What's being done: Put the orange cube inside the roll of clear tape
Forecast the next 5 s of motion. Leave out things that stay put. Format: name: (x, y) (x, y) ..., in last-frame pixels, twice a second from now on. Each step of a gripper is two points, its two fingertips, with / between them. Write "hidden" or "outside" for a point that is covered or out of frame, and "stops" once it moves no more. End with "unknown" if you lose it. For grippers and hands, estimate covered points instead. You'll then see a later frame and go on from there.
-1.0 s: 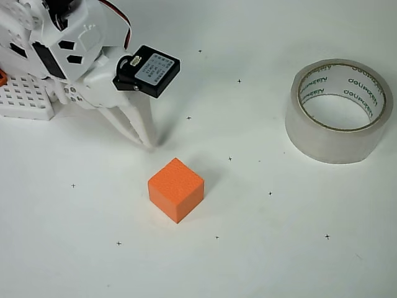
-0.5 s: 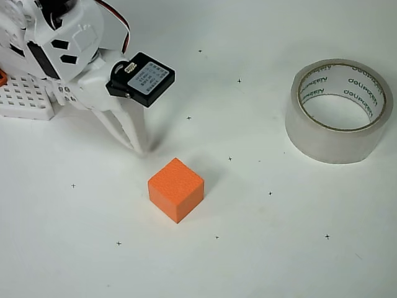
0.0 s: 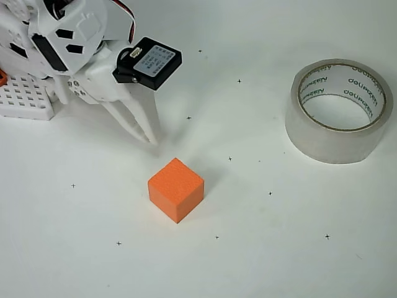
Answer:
orange cube: (176, 190) (176, 190) (176, 190) (176, 190) (176, 190) (177, 190) (186, 189) (215, 159) (255, 108) (291, 67) (315, 61)
white gripper: (151, 144)/(157, 145) (142, 145)/(168, 147) (132, 155)/(175, 161) (139, 171)/(191, 179) (140, 183)/(196, 193) (145, 194)/(202, 206) (161, 200)/(207, 208) (194, 173)/(234, 173) (236, 126)/(277, 118) (275, 89)/(316, 73) (299, 85)/(341, 67)

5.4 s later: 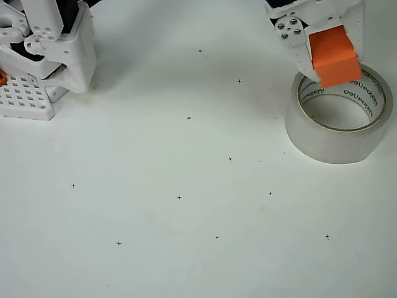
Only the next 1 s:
orange cube: (335, 57) (342, 82) (349, 107)
white gripper: (318, 82)/(361, 61) (312, 87)/(364, 61) (306, 92)/(368, 61)

